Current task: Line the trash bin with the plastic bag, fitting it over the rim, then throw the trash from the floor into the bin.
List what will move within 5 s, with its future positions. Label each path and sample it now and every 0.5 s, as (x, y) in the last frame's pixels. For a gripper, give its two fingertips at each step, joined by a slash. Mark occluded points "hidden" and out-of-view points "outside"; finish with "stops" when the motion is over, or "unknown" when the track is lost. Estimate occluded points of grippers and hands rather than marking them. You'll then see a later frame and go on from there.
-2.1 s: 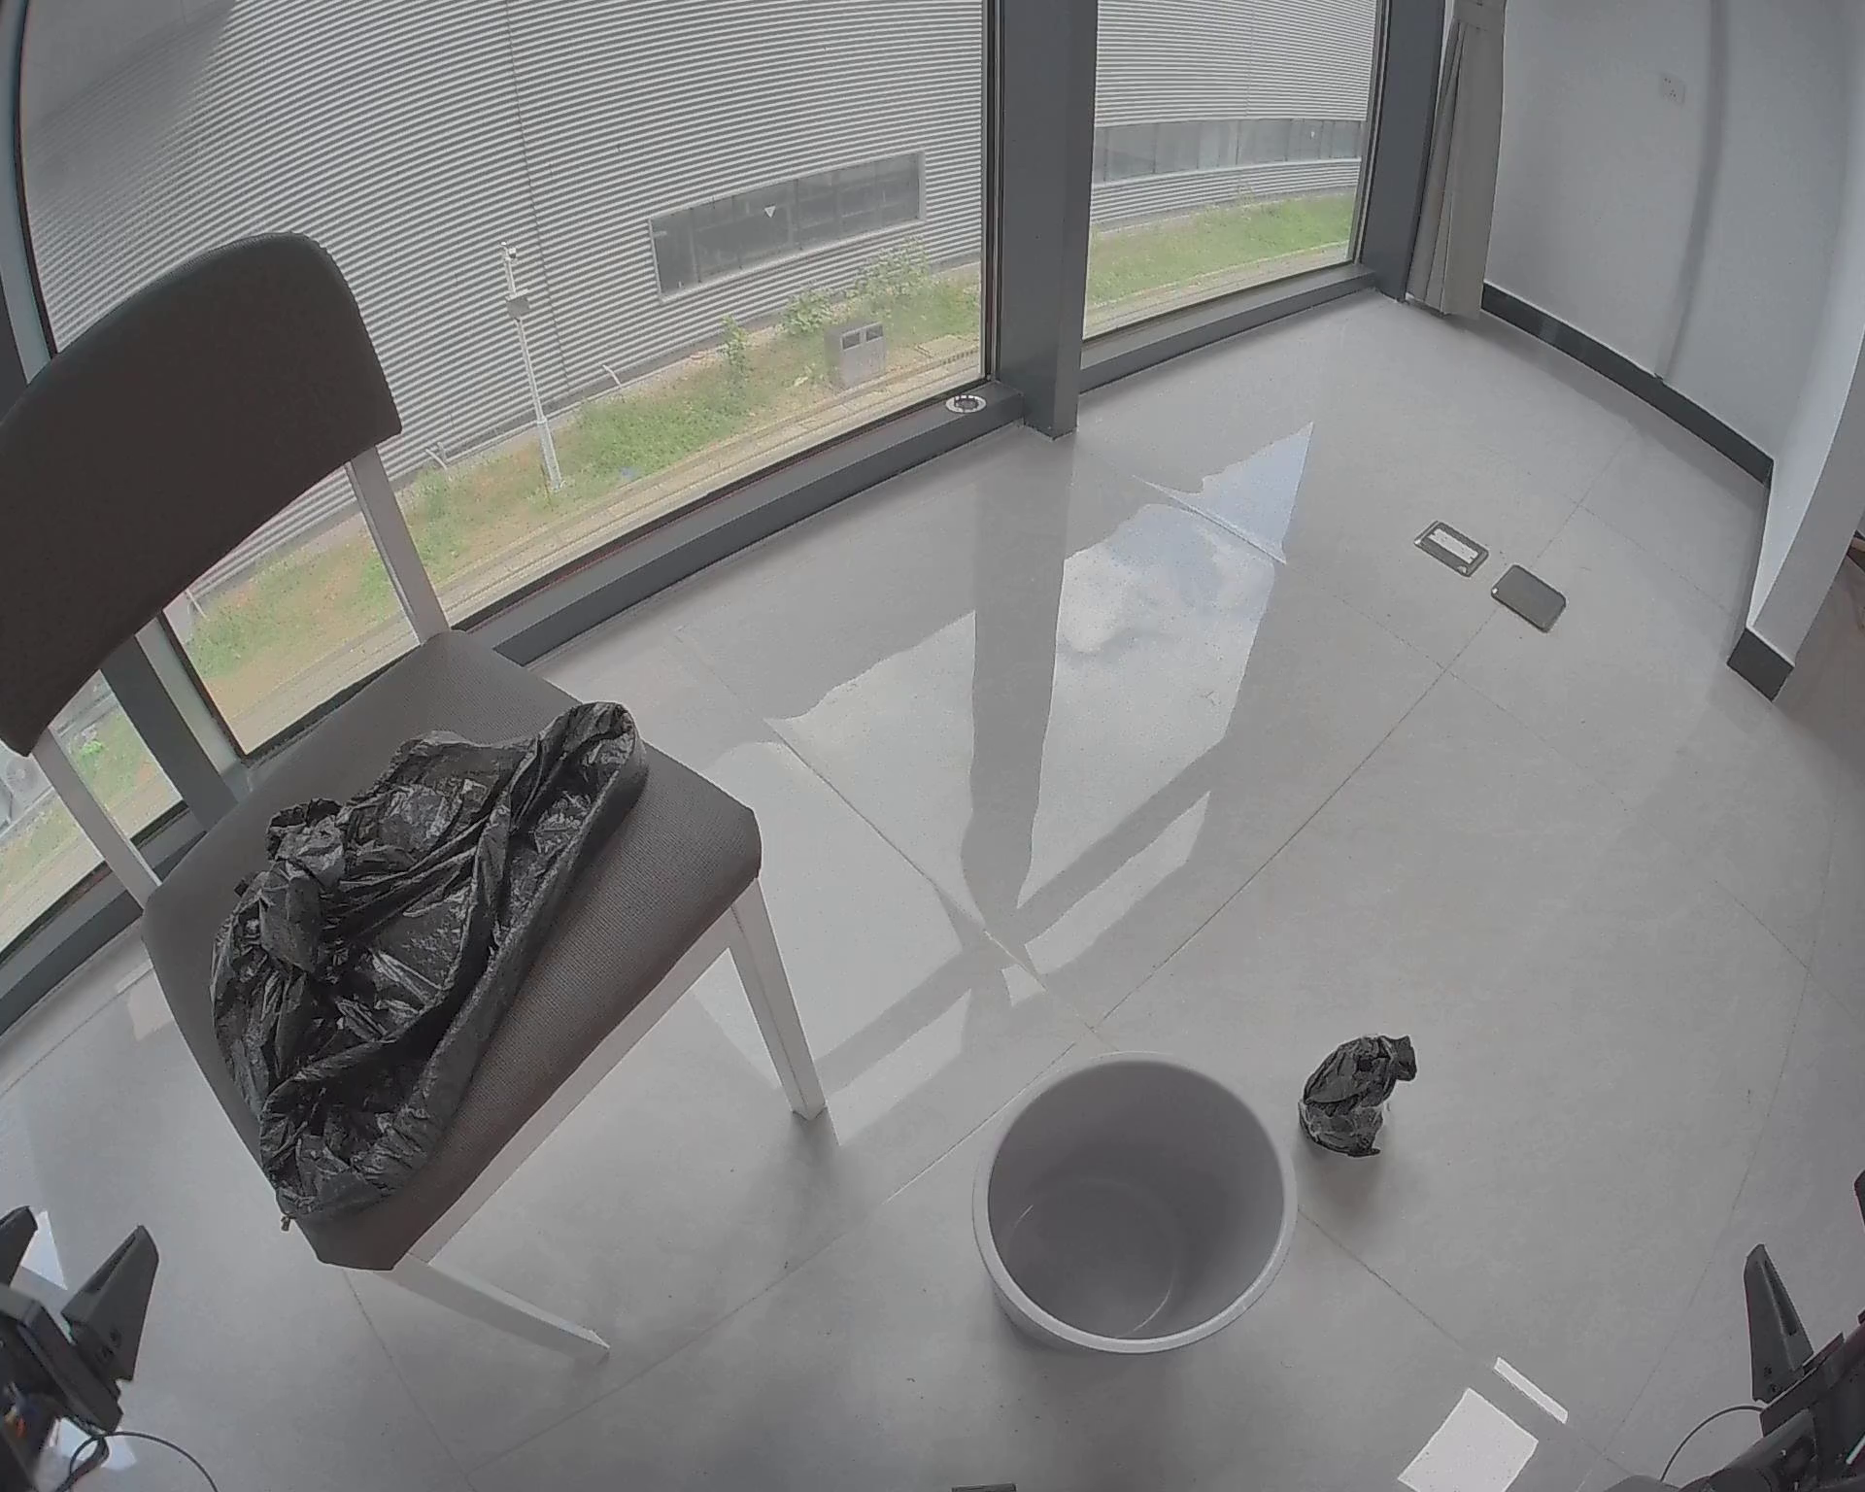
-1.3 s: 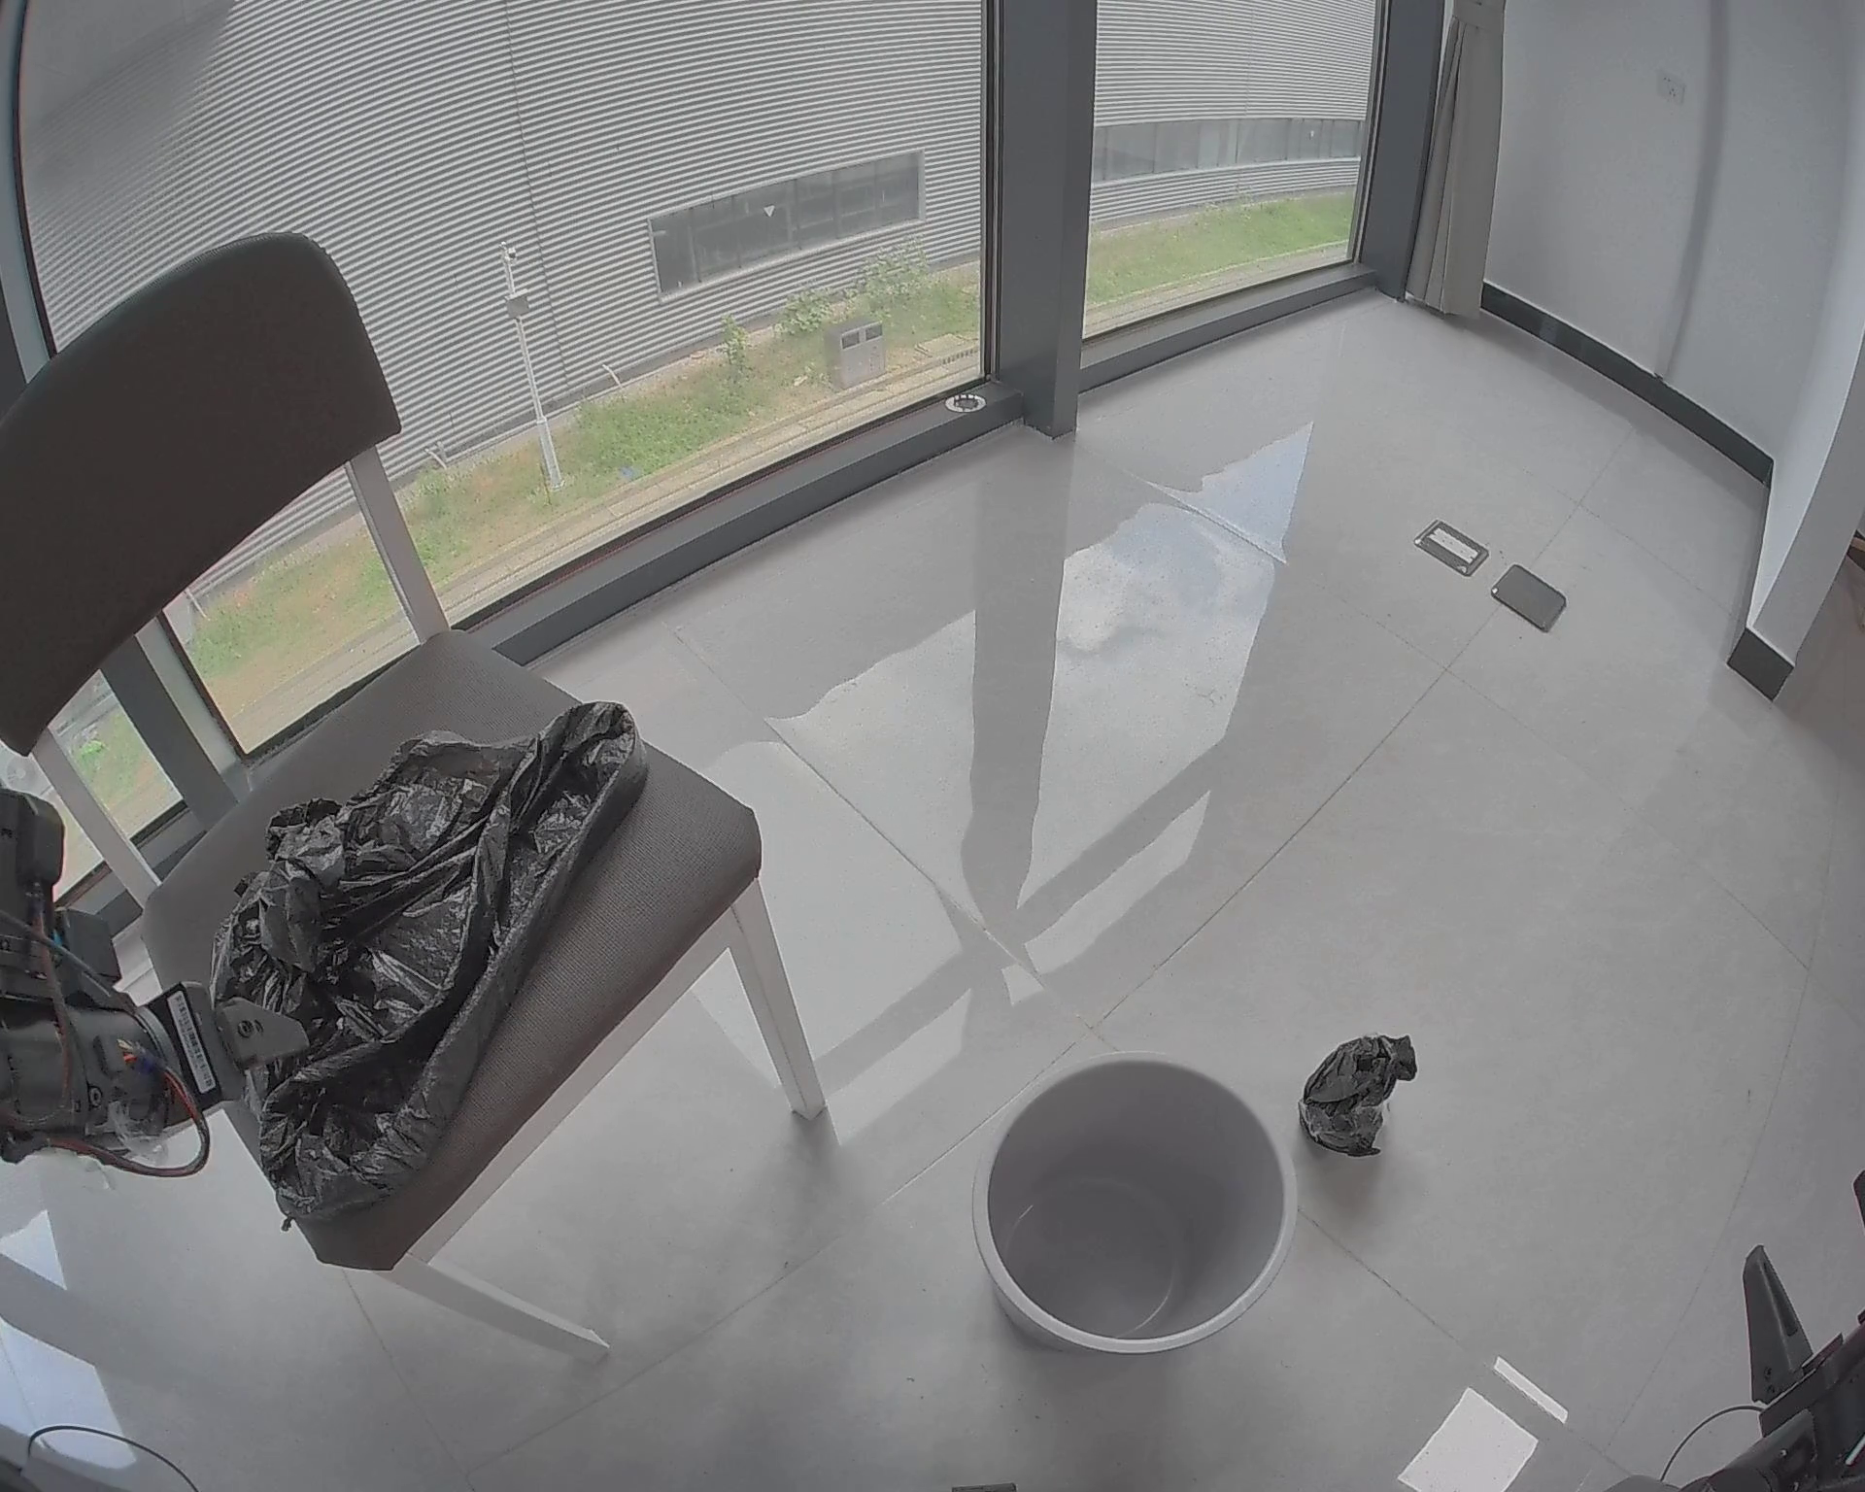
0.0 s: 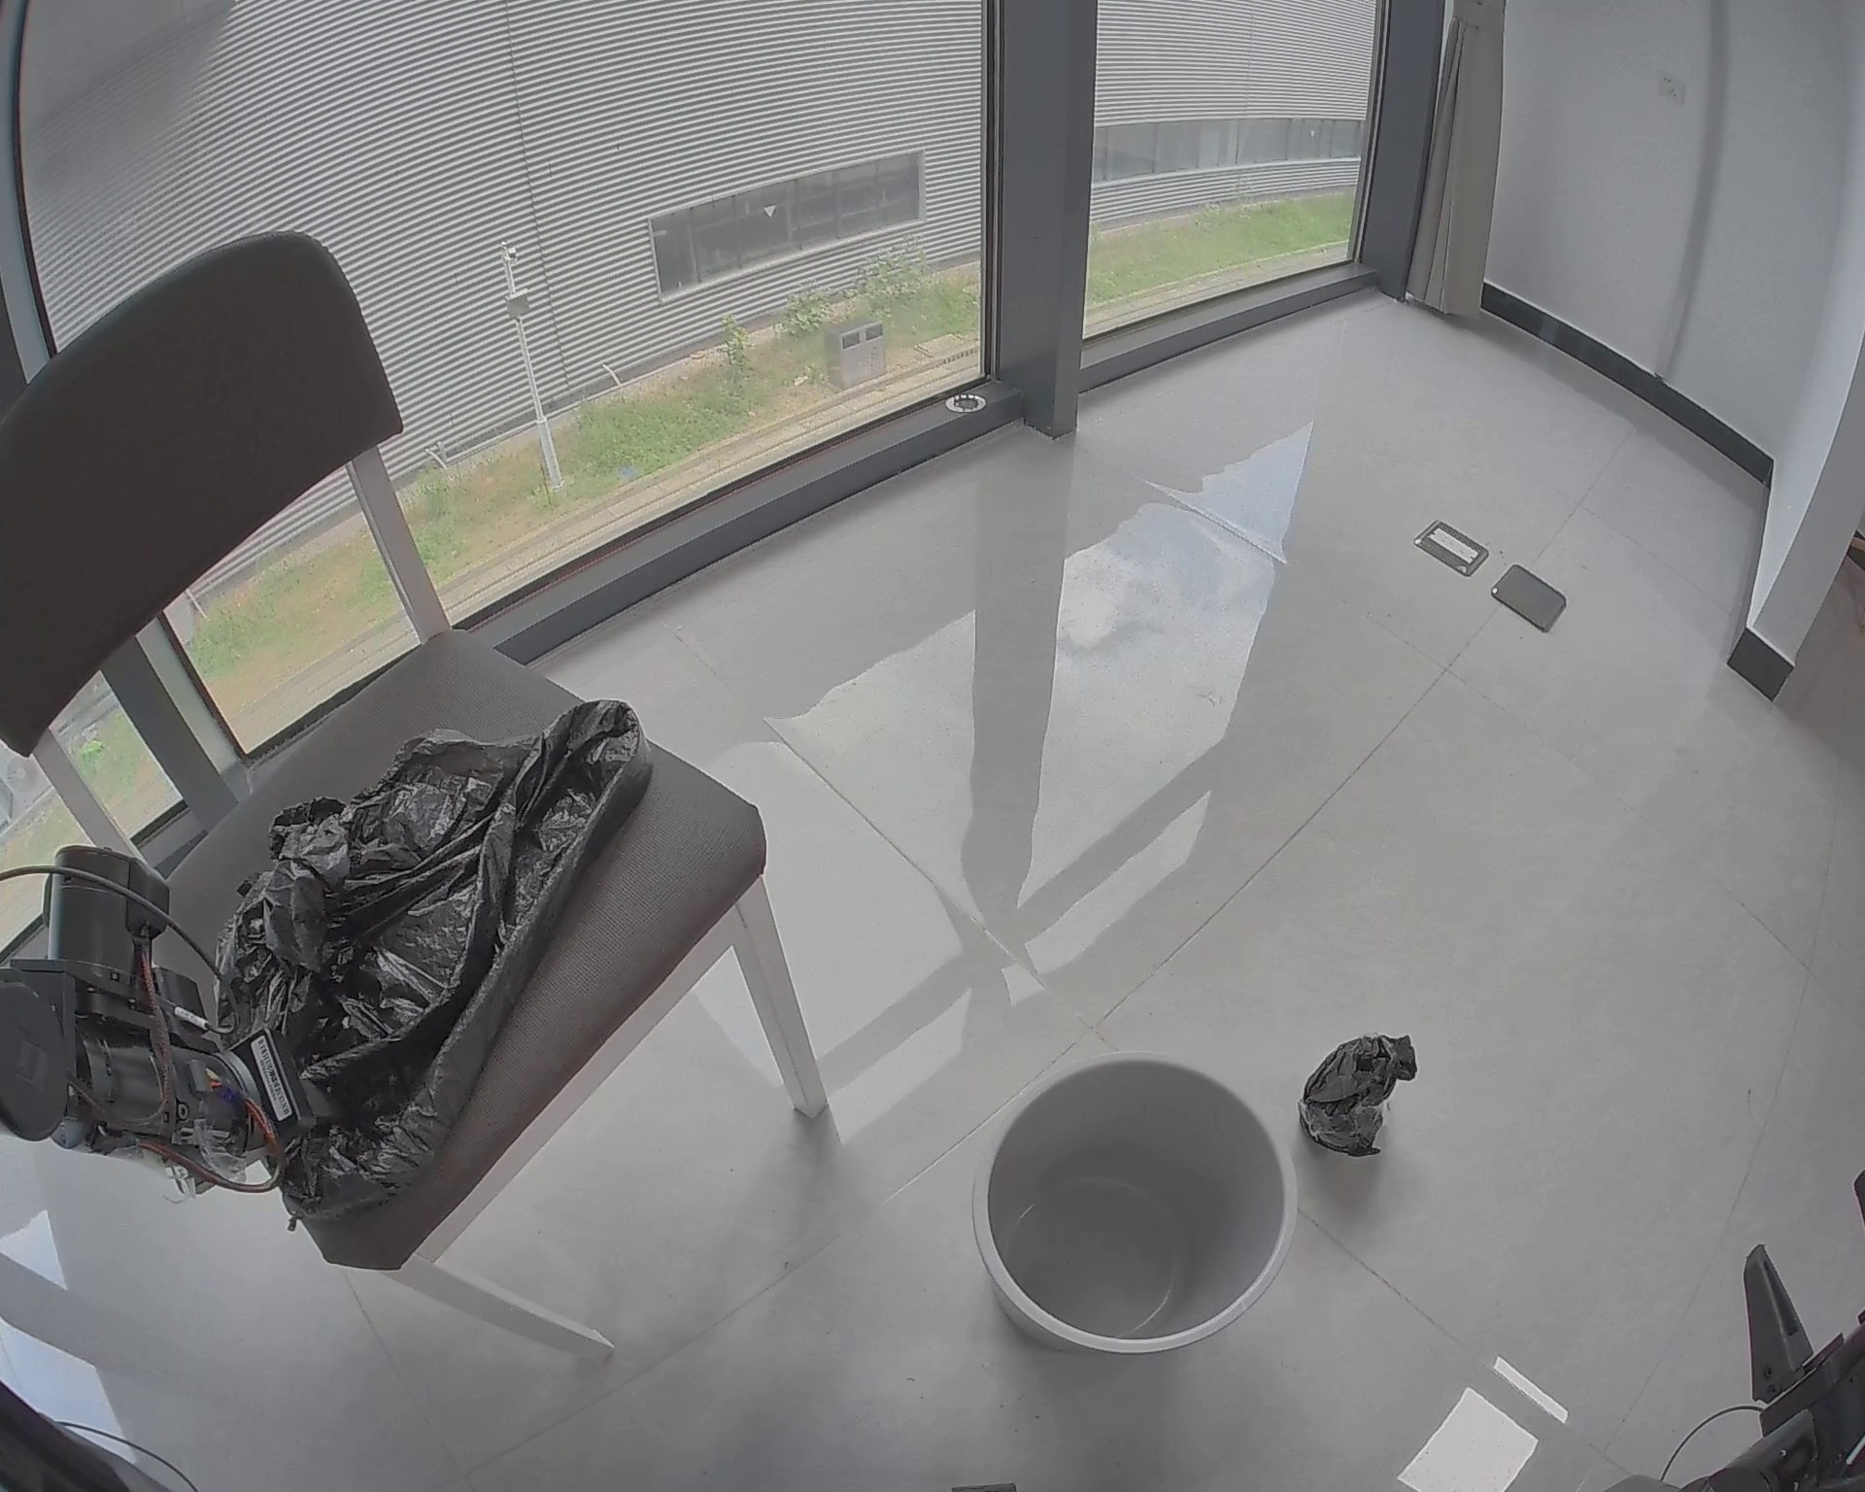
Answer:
black plastic bag: (417, 938) (418, 938) (427, 936) (445, 938) (497, 919) (558, 895) (635, 895) (676, 797) (737, 807) (698, 768) (694, 761)
robot's left gripper: (293, 1143)/(343, 1116) (315, 1135)/(322, 1132) (293, 1028)/(301, 1027) (296, 981)/(304, 984) (327, 987)/(335, 990) (407, 872)/(416, 878) (514, 770)/(523, 779) (575, 576)/(584, 586) (595, 520)/(603, 530) (592, 484)/(600, 494) (607, 466)/(615, 476)
robot's right gripper: (1760, 1241)/(1858, 1178) (1756, 1245)/(1857, 1176) (1745, 1257)/(1855, 1171) (1738, 1261)/(1849, 1172) (1819, 1202)/outside (1849, 1139)/outside (1598, 1033)/(1661, 898) (1267, 970)/(1366, 851) (1091, 938)/(1201, 833) (1036, 992)/(1147, 875) (926, 1029)/(1029, 909)

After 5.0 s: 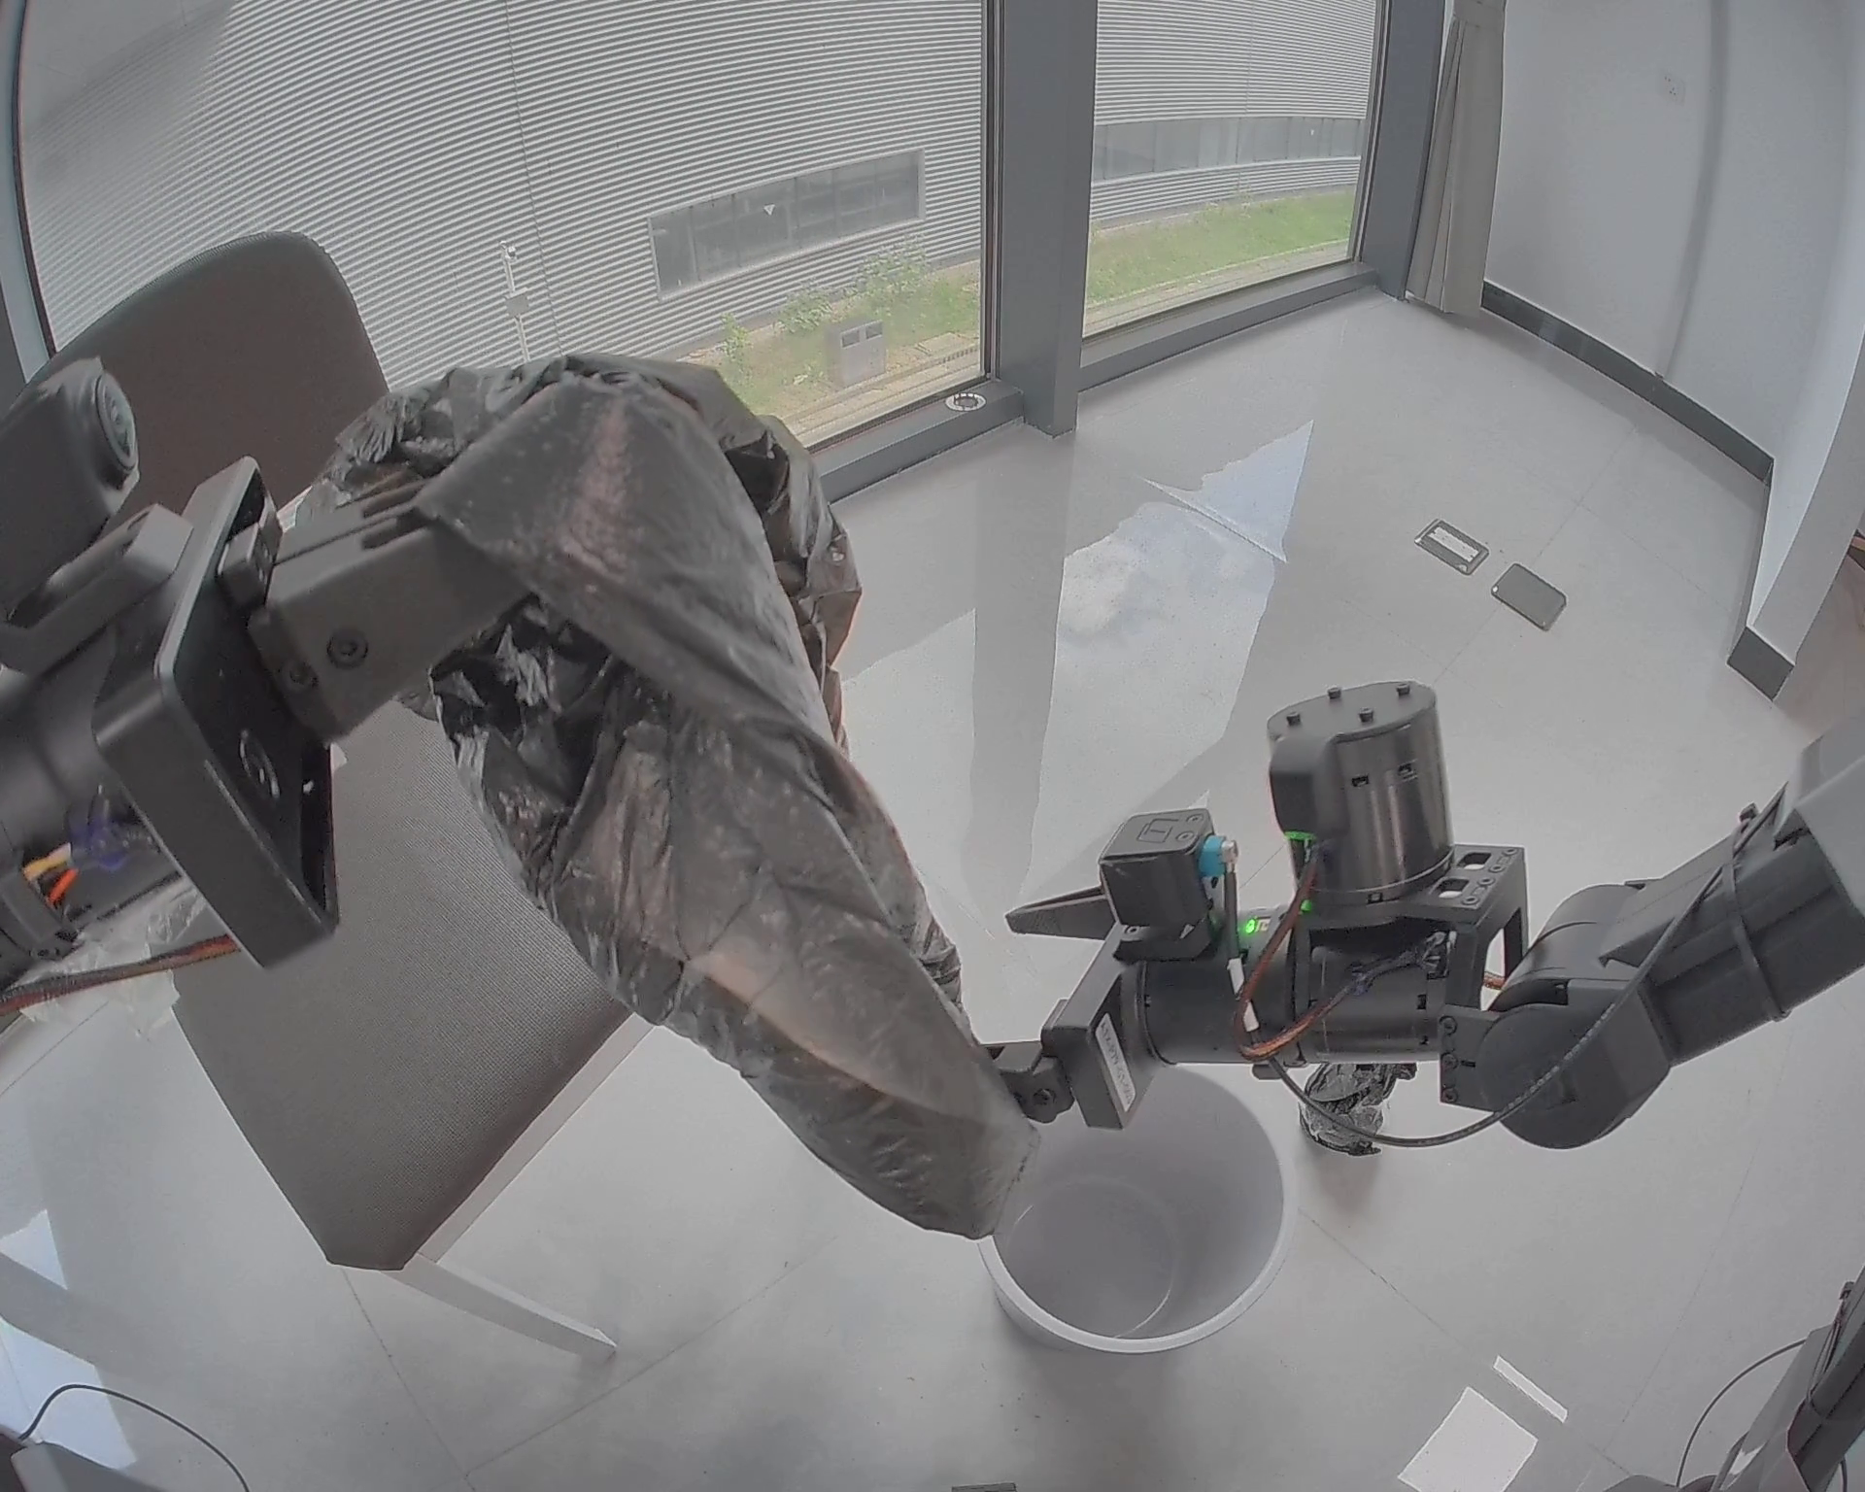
black plastic bag: (694, 761) (714, 758) (871, 845) (1018, 962) (1165, 1078) (1279, 1173) (1262, 1178) (1246, 1183) (1232, 1189) (1223, 1195) (1212, 1199)
robot's left gripper: (607, 466)/(615, 476) (597, 432)/(604, 439) (635, 537)/(646, 539) (899, 893)/(912, 898) (1026, 1041)/(1038, 1045) (1017, 1085)/(1029, 1088) (1049, 1066)/(1059, 1069) (1068, 1084)/(1078, 1086) (1068, 1121)/(1076, 1124) (993, 1116)/(1138, 1149) (943, 1113)/(1078, 1179)
robot's right gripper: (926, 1029)/(1029, 909) (994, 1020)/(998, 1014) (1255, 958)/(1260, 952) (1487, 1060)/(1491, 1054) (1570, 1075)/(1574, 1069) (1545, 1109)/(1548, 1103) (1477, 1075)/(1480, 1070) (1407, 1086)/(1411, 1082) (1386, 1097)/(1389, 1094) (1379, 1095)/(1383, 1091) (1366, 1097)/(1369, 1093)

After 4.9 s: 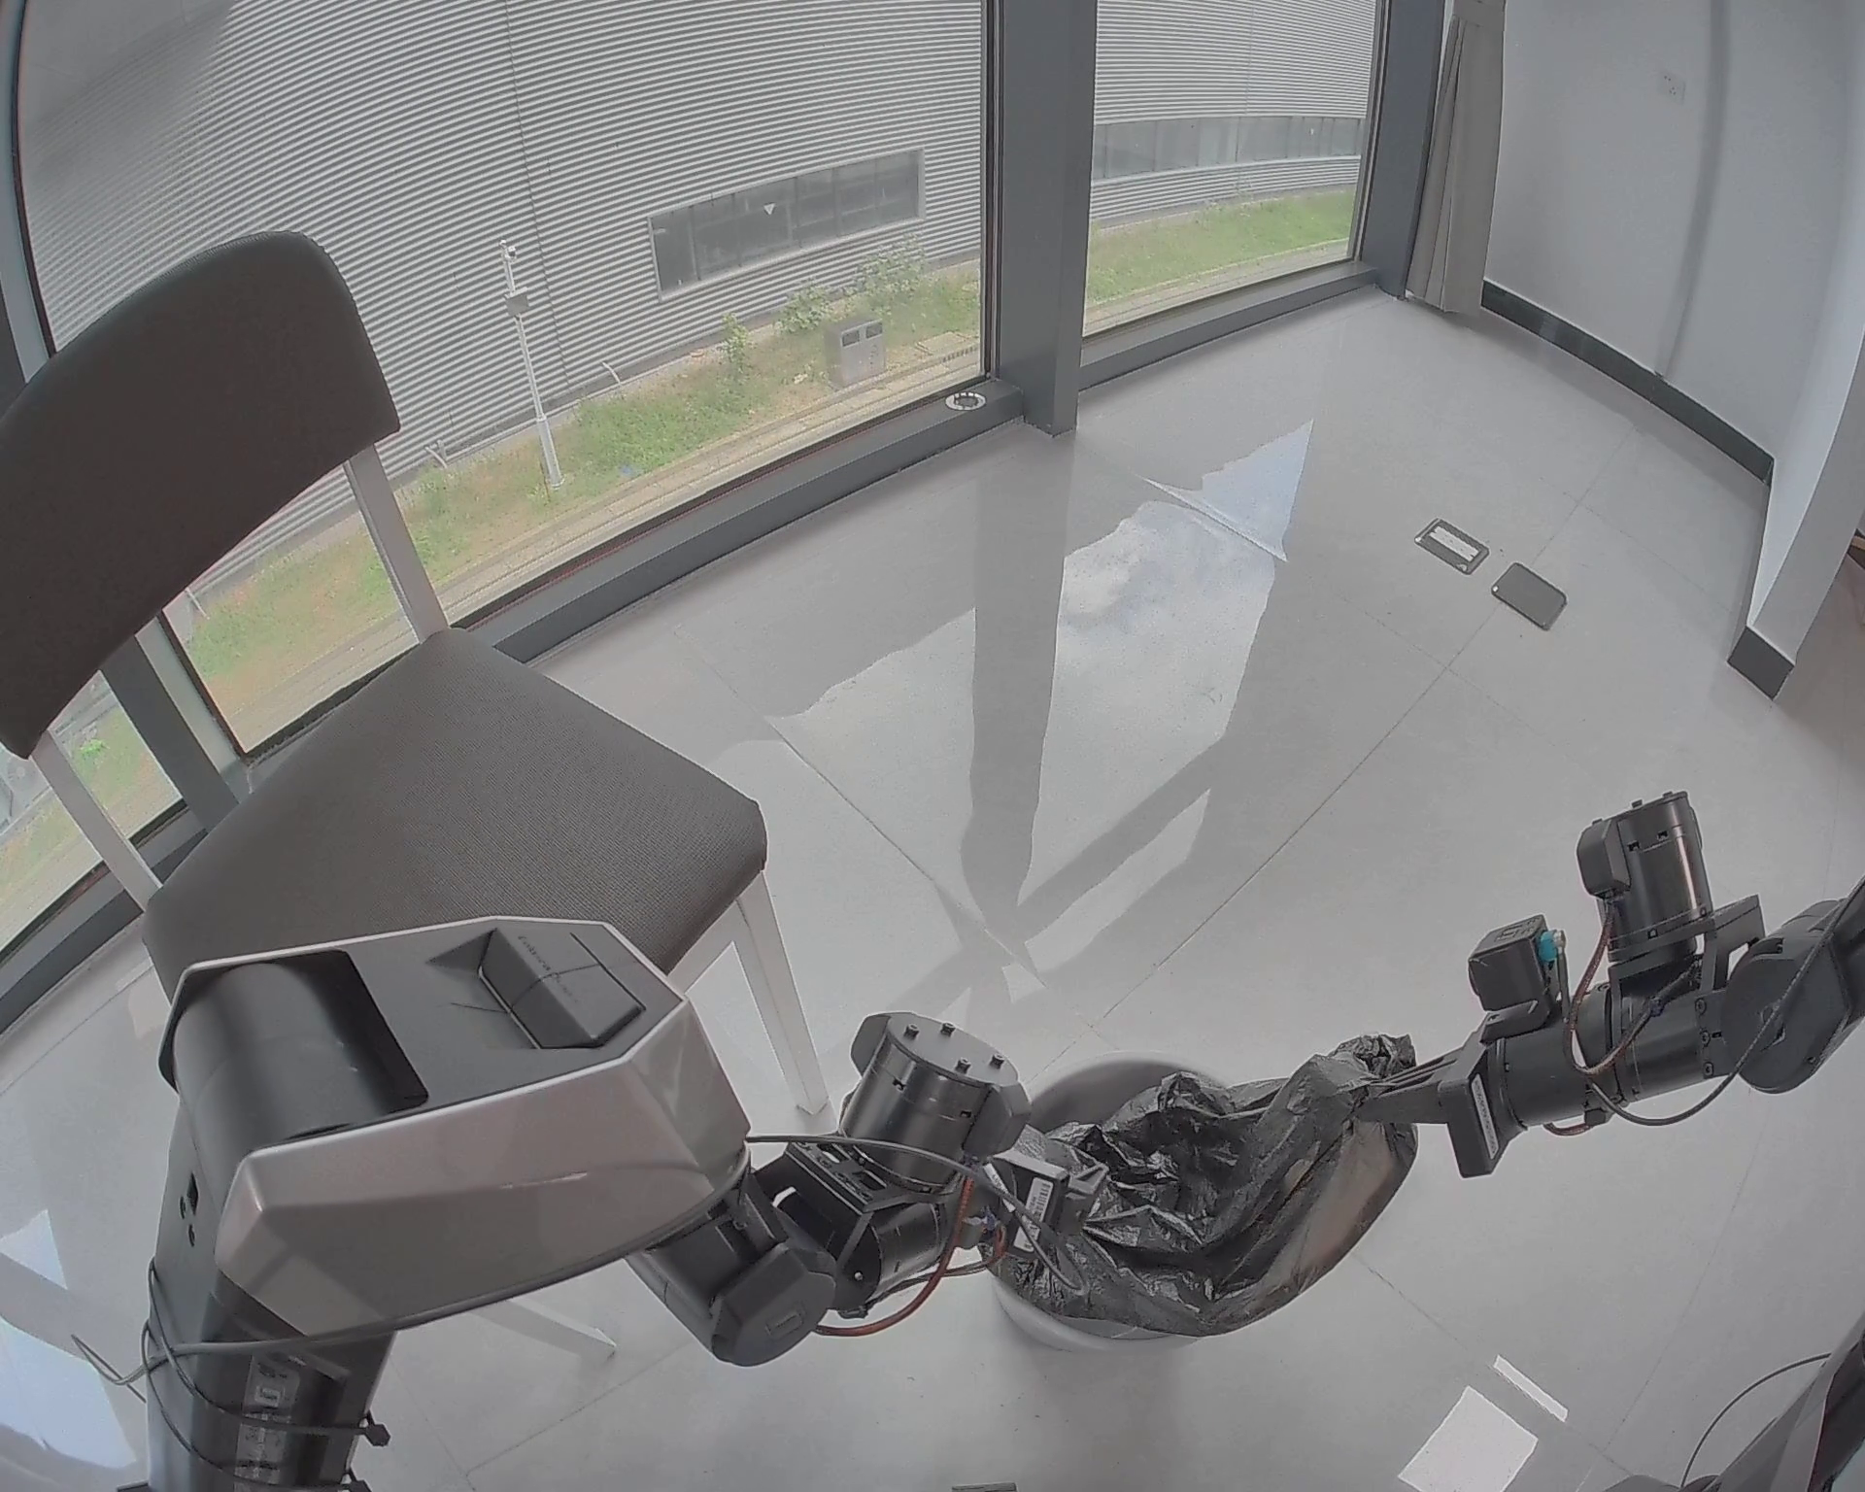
black plastic bag: (1215, 1201) (1198, 1195) (1203, 1160) (1206, 1151) (1213, 1154) (1212, 1155) (1198, 1161) (1176, 1170) (1181, 1183) (1194, 1198) (1204, 1209)
robot's left gripper: (959, 1121)/(1099, 1175) (892, 1068)/(1016, 1156) (890, 1067)/(1005, 1163) (908, 1071)/(1013, 1178) (961, 1071)/(1057, 1177) (968, 1069)/(1063, 1175) (1023, 1124)/(1031, 1134) (949, 1174)/(953, 1178) (974, 1135)/(979, 1139) (965, 1153)/(970, 1157) (992, 1124)/(998, 1127)
robot's right gripper: (1366, 1097)/(1369, 1093) (1366, 1082)/(1369, 1079) (1369, 1040)/(1373, 1036) (1367, 1027)/(1371, 1023) (1361, 1033)/(1364, 1029) (1360, 1036)/(1363, 1032) (1350, 1039)/(1354, 1036) (1349, 1050)/(1352, 1047) (1366, 1097)/(1369, 1094) (1375, 1155)/(1378, 1152) (1377, 1099)/(1380, 1097)

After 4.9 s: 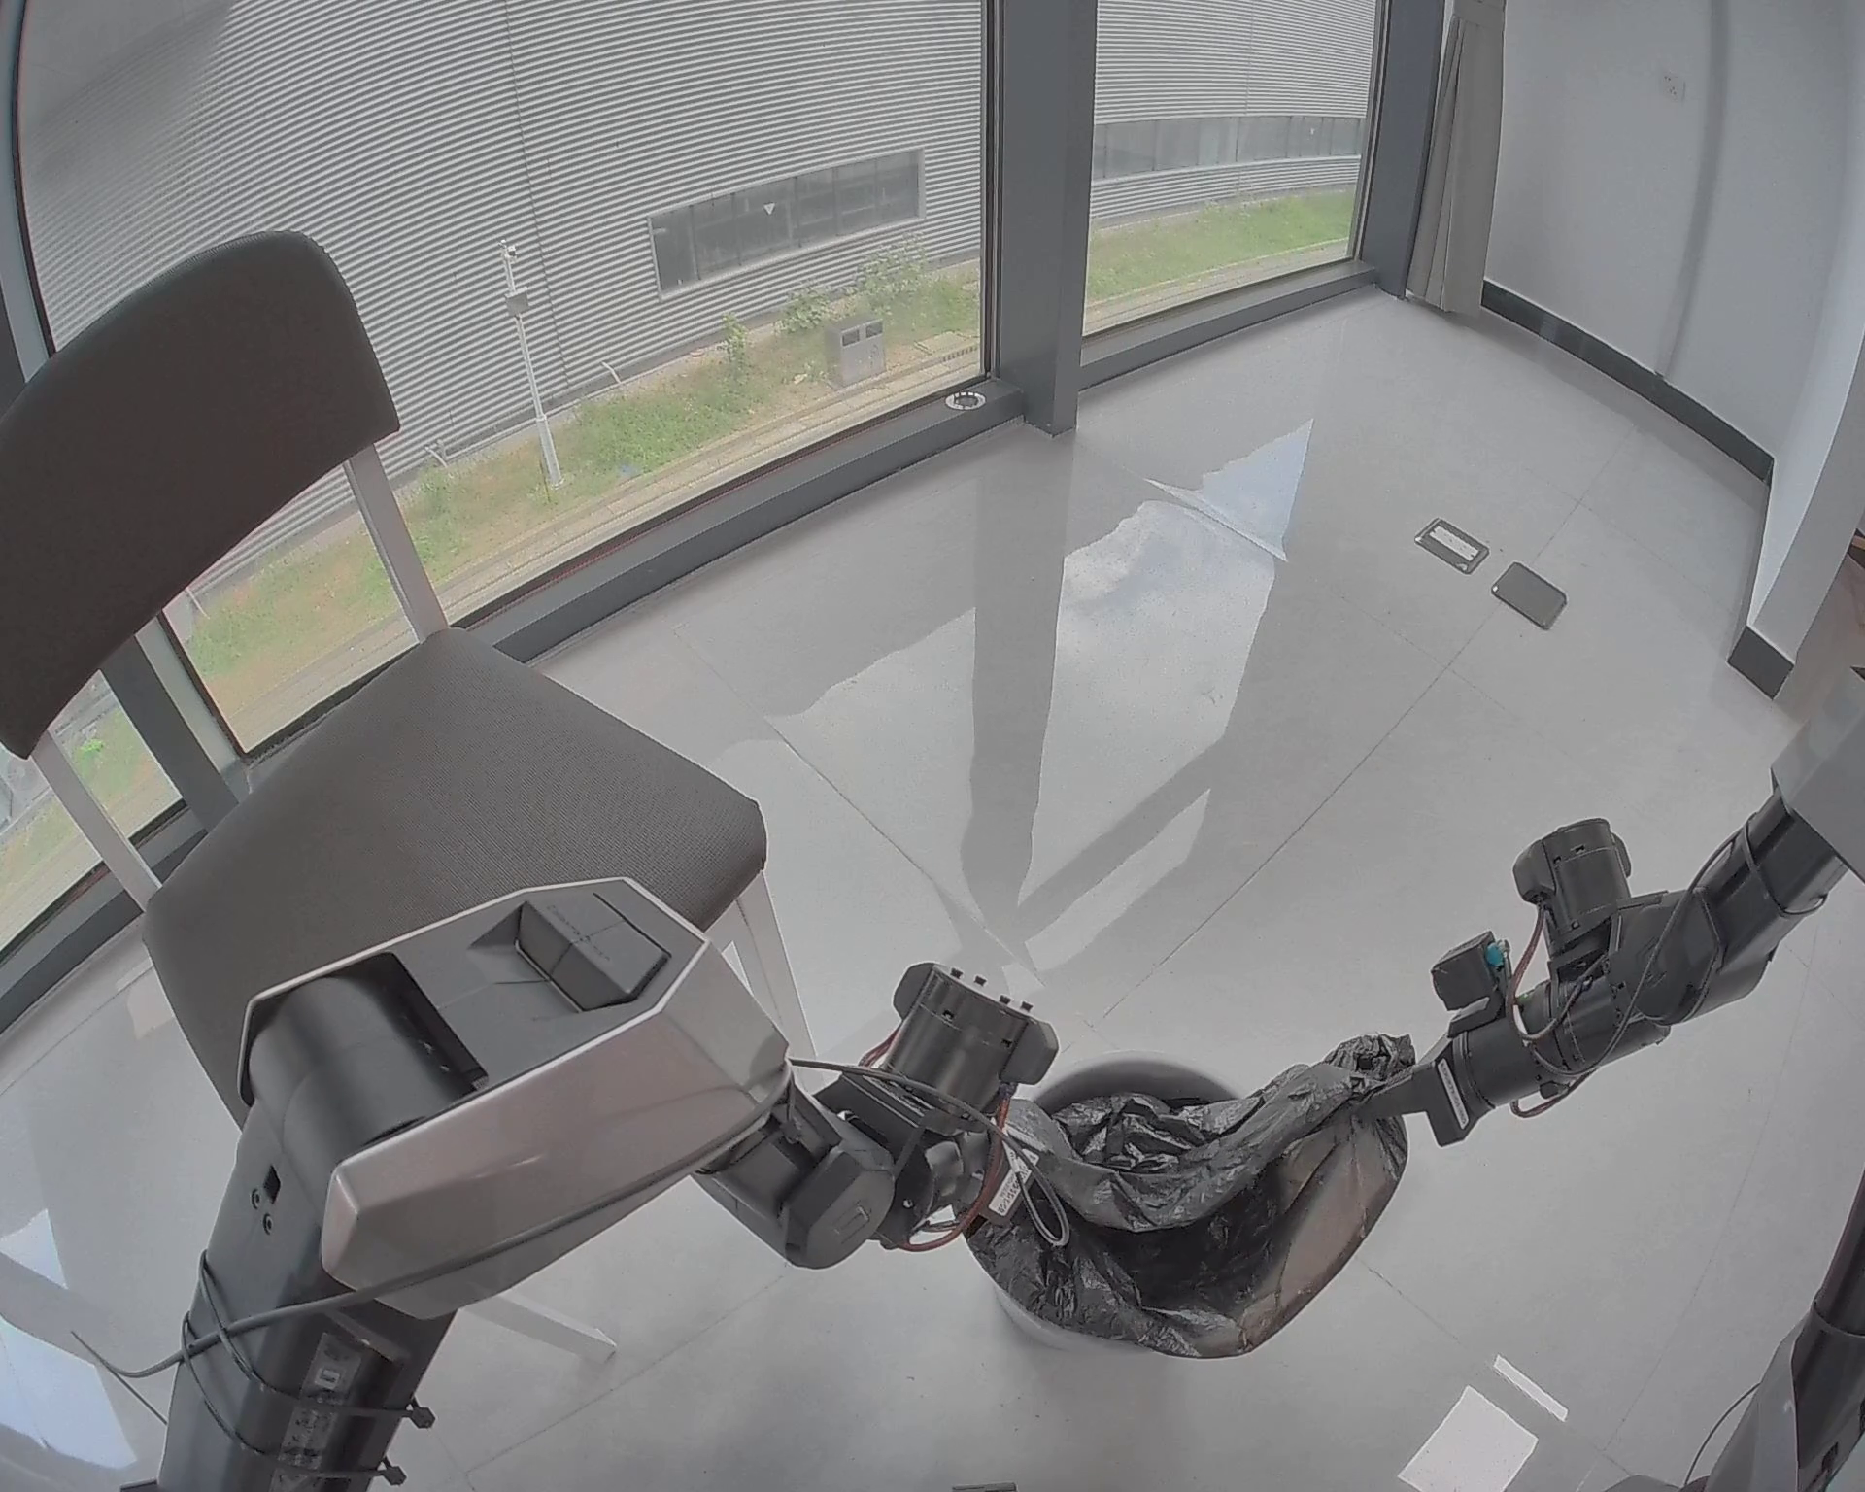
black plastic bag: (1203, 1209) (1206, 1209) (1208, 1209) (1205, 1209) (1193, 1212) (1179, 1219) (1167, 1225) stops
robot's left gripper: (981, 1120)/(986, 1123) (995, 1128)/(1000, 1132) (995, 1125)/(1001, 1128) (982, 1126)/(987, 1129) (939, 1138)/(970, 1155) (884, 1097)/(1015, 1164) (866, 1061)/(1002, 1125) (877, 1042)/(1016, 1106) stops
robot's right gripper: (1368, 1101)/(1370, 1099) (1368, 1122)/(1384, 1109) (1417, 1115)/(1480, 1058) (1308, 1114)/(1366, 1018) (1207, 1157)/(1258, 1049) (1179, 1175)/(1225, 1066) (1152, 1222)/(1191, 1109) (1133, 1227)/(1169, 1120) (1148, 1176)/(1149, 1171) (1132, 1074)/(1134, 1069) (1119, 1005)/(1123, 993)

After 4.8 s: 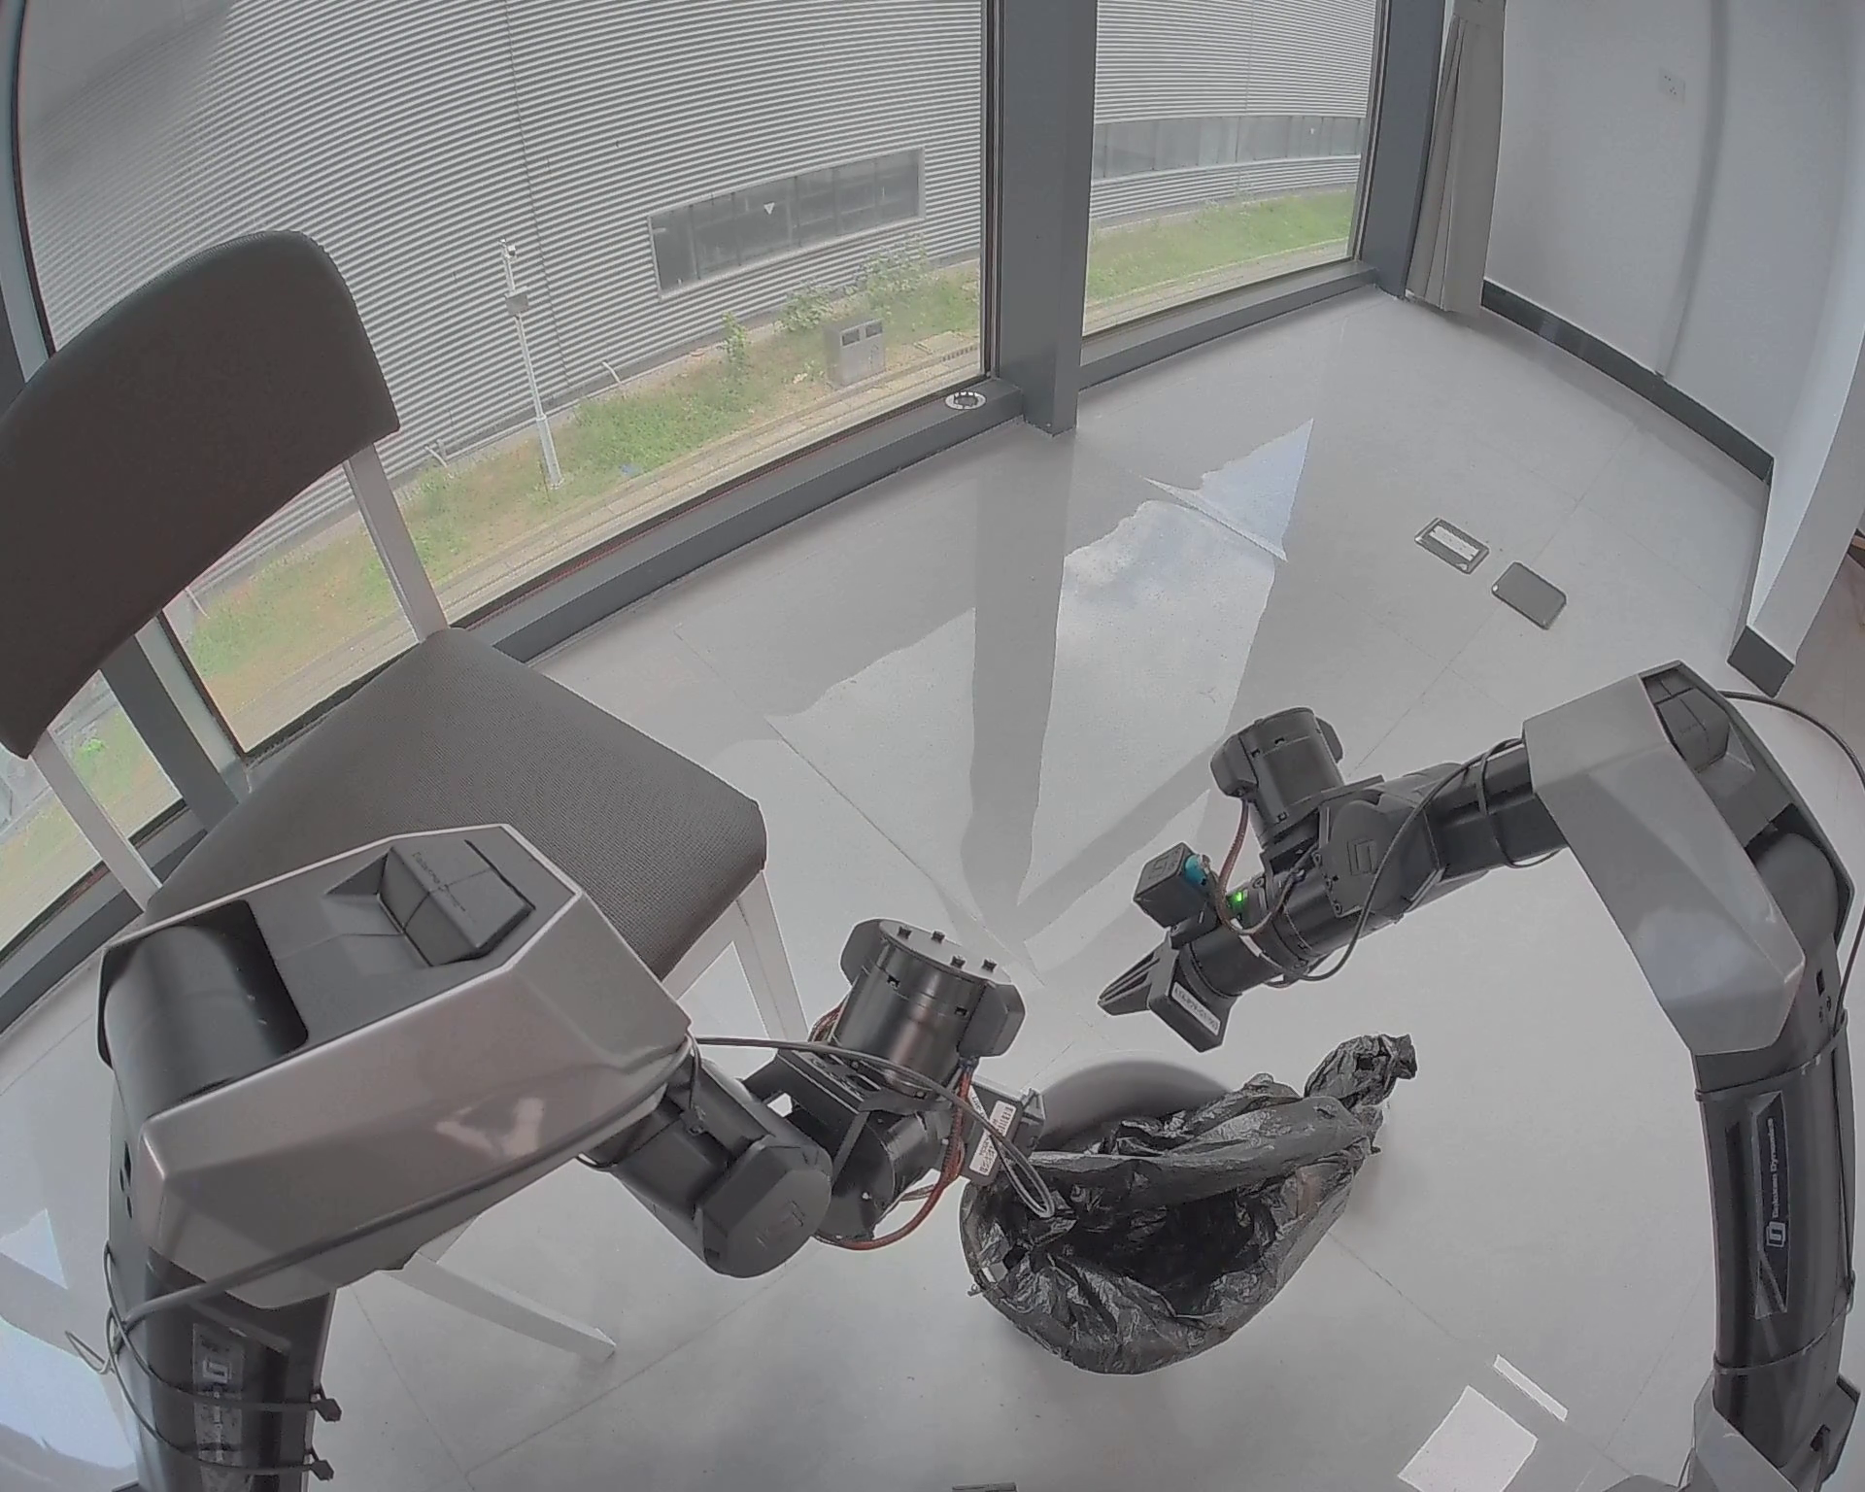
robot's left gripper: (884, 1036)/(1028, 1100) (890, 1040)/(1035, 1105) (897, 1035)/(1044, 1101) (897, 1021)/(1046, 1086) (898, 1016)/(1048, 1081) (896, 1015)/(1047, 1080) (895, 1021)/(1046, 1086) (893, 1035)/(1042, 1101) (885, 1040)/(1036, 1108) (900, 1041)/(1052, 1113) (917, 1003)/(1063, 1085)
robot's right gripper: (1118, 993)/(1120, 988) (1108, 1145)/(1144, 1040) (1114, 1214)/(1149, 1107) (1128, 1183)/(1137, 1158) (1132, 1146)/(1133, 1142) (1111, 1027)/(1113, 1022) (1143, 1103)/(1145, 1099) (1153, 1143)/(1154, 1140) (1150, 1016)/(1151, 1012) (1145, 866)/(1147, 861) (1221, 970)/(1223, 965)

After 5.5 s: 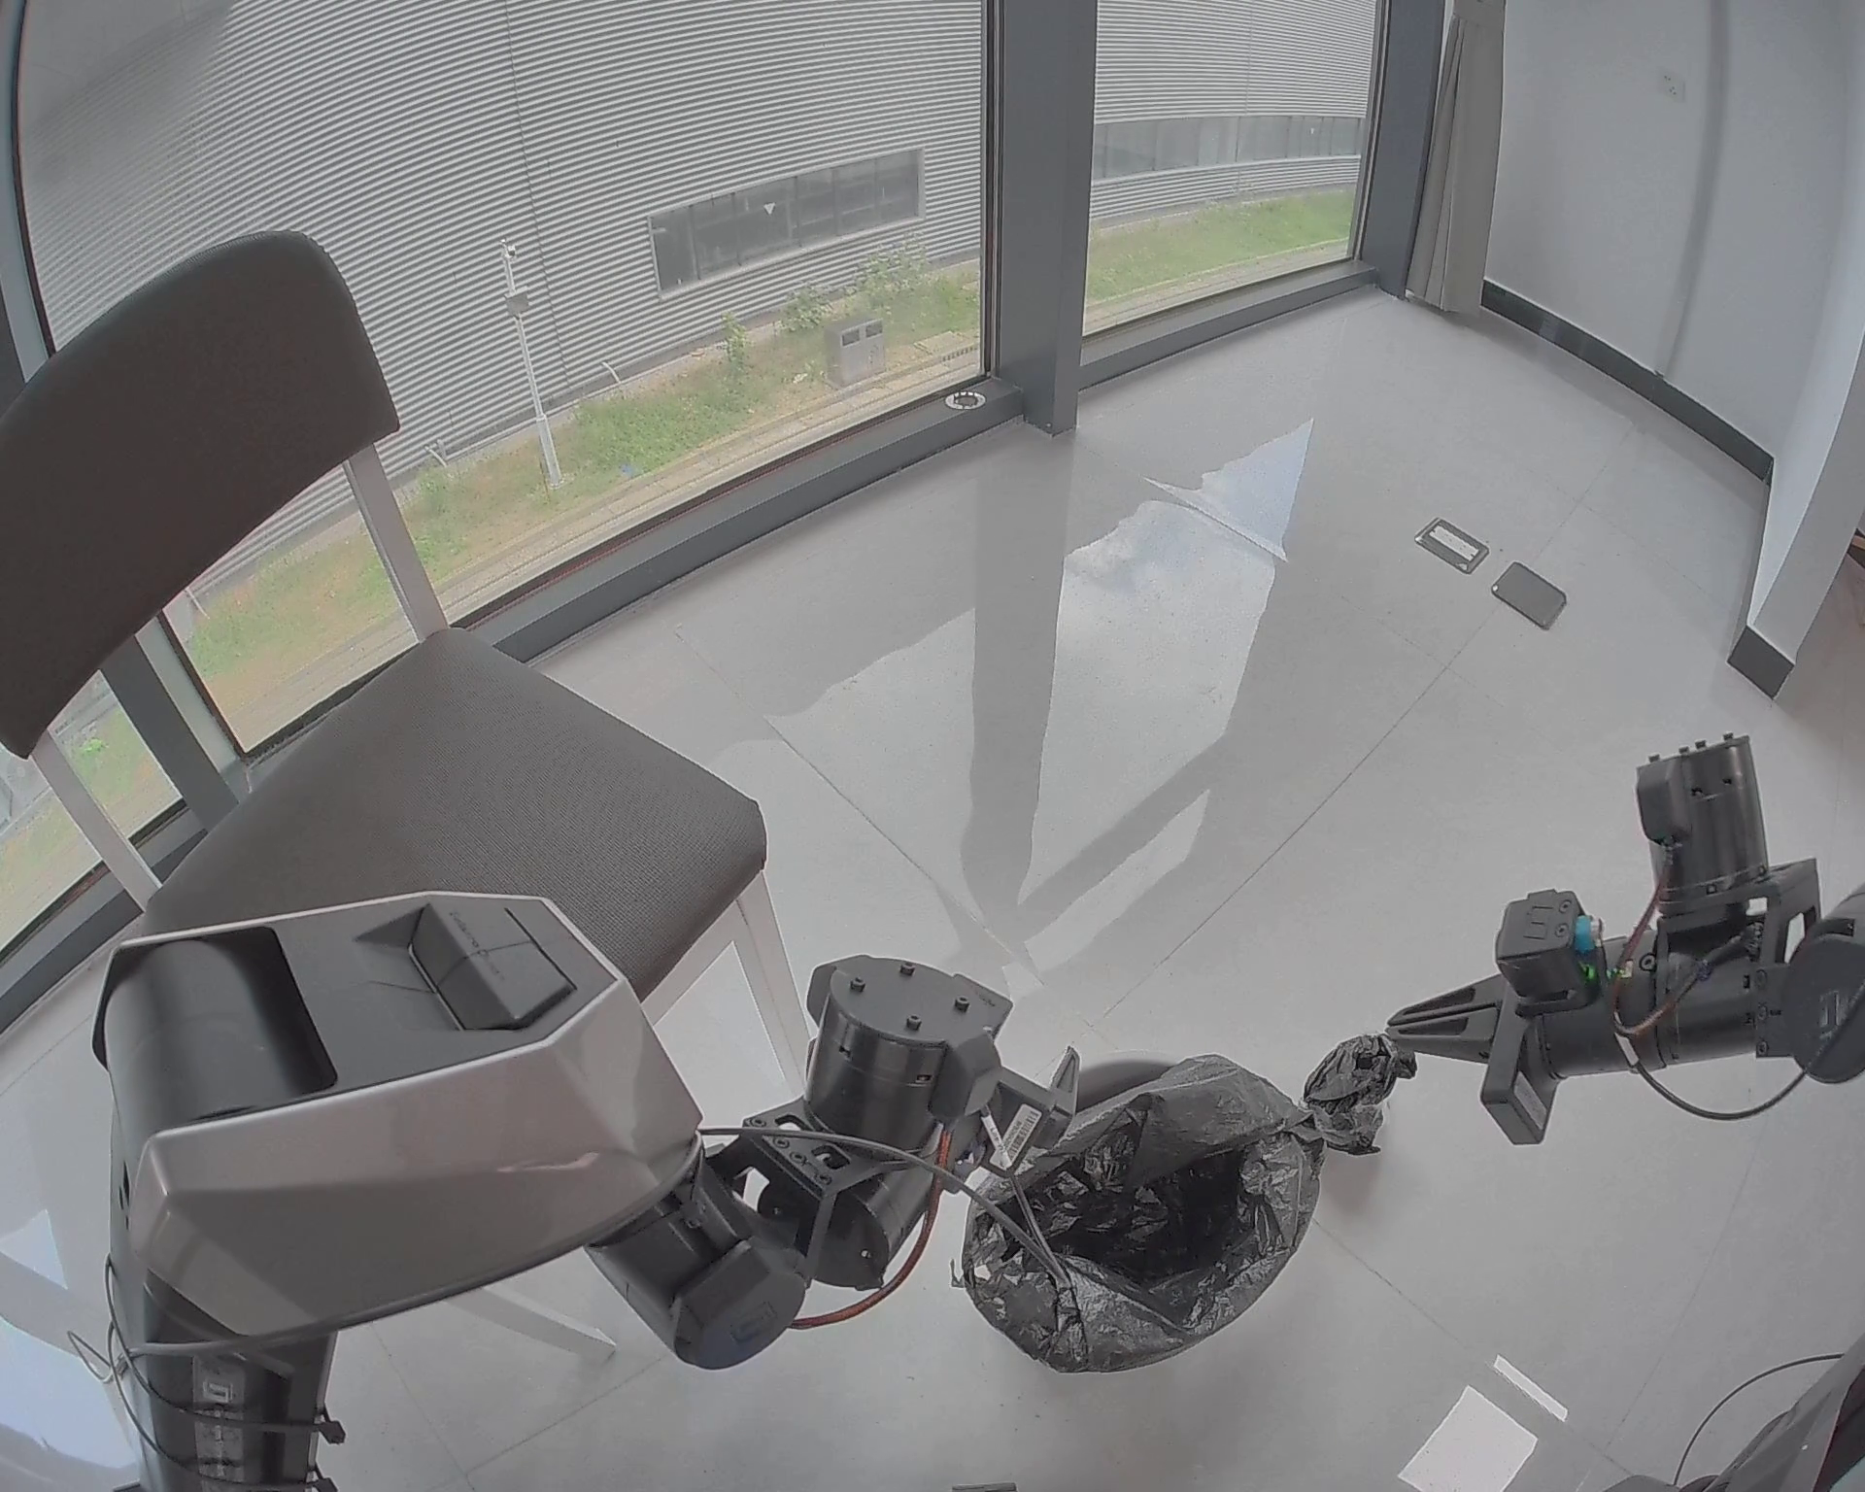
robot's left gripper: (921, 974)/(1067, 1058) (922, 950)/(1069, 1033) (920, 998)/(1043, 1099) (976, 991)/(1070, 1105) (1055, 983)/(1136, 1102) (1078, 1000)/(1154, 1115) (1066, 1046)/(1139, 1167) (1100, 1077)/(1166, 1200) (1141, 1121)/(1168, 1173) (1161, 1120)/(1164, 1125) (1145, 1035)/(1149, 1040)
robot's right gripper: (1402, 1024)/(1405, 1018) (1449, 1060)/(1452, 1053) (1452, 1077)/(1455, 1070) (1436, 1092)/(1439, 1085) (1425, 1112)/(1427, 1105) stops

